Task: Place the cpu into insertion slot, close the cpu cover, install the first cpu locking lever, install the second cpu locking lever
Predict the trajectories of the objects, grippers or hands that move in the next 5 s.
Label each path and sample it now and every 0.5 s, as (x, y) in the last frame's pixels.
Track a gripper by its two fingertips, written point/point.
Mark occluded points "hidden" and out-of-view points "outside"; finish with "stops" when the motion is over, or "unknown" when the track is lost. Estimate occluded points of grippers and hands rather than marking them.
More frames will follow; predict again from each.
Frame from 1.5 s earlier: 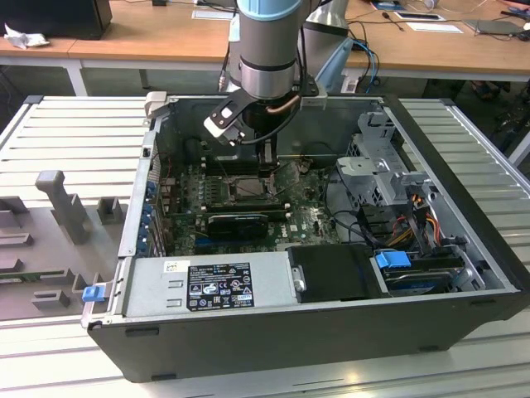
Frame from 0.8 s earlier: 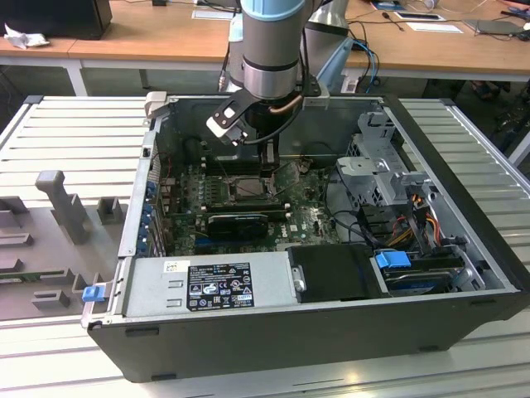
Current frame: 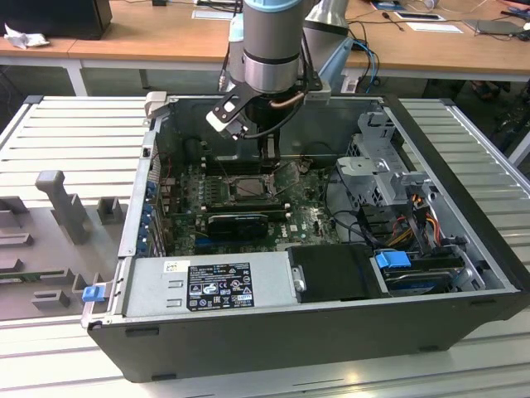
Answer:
gripper: (266, 174)/(266, 174) (266, 173)/(266, 173) (267, 173)/(267, 172) (268, 173)/(268, 172) (271, 172)/(271, 172) (271, 171)/(271, 171) (271, 170)/(271, 170) (272, 170)/(272, 169) (274, 166)/(274, 166) (277, 167)/(277, 167) (283, 167)/(283, 167)

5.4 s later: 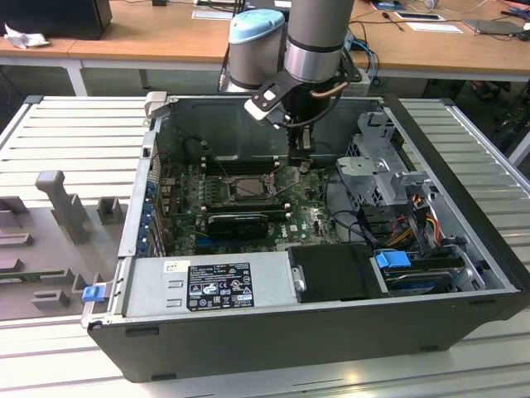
metal cpu cover: (284, 177) (284, 177) (284, 177) (284, 177) (282, 176) (280, 175) (275, 174) (270, 174) (264, 174) (261, 176) (258, 178)
gripper: (290, 166)/(290, 166) (301, 166)/(301, 166) (307, 168)/(307, 167) (307, 173)/(306, 173) (304, 172)/(304, 172) (297, 172)/(297, 172) (293, 172)/(293, 172) (278, 173)/(278, 172) (267, 176)/(267, 176) (263, 180)/(263, 180) (257, 181)/(257, 180)

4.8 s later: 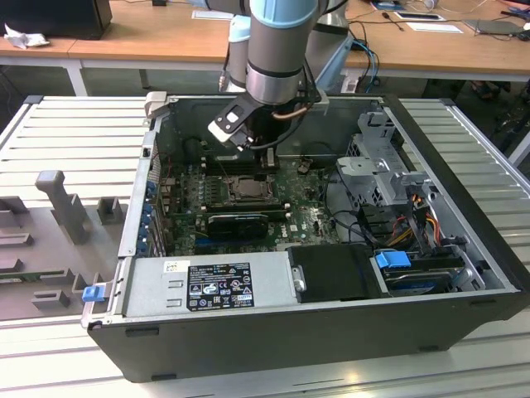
metal cpu cover: (259, 177) (256, 179) (253, 182) (250, 187) stops
gripper: (259, 181)/(259, 180) (254, 181)/(254, 180) (250, 181)/(250, 180) (248, 180)/(248, 180) (248, 171)/(248, 170) stops

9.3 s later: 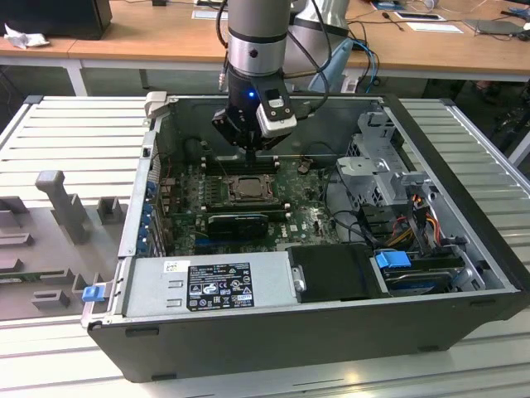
gripper: (251, 165)/(250, 165) (250, 165)/(250, 165) (244, 165)/(244, 165) (233, 166)/(232, 166) (222, 166)/(222, 166) (217, 166)/(217, 166) (209, 165)/(209, 165) (207, 163)/(206, 163) (206, 158)/(206, 158) (210, 157)/(210, 157) (217, 157)/(217, 157)

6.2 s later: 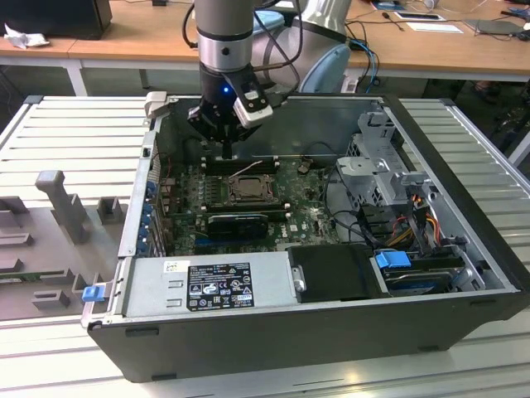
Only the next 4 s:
gripper: (228, 158)/(227, 158) (230, 160)/(230, 160) (235, 163)/(234, 163) (238, 163)/(238, 163) (244, 164)/(243, 164) (247, 164)/(247, 164) stops

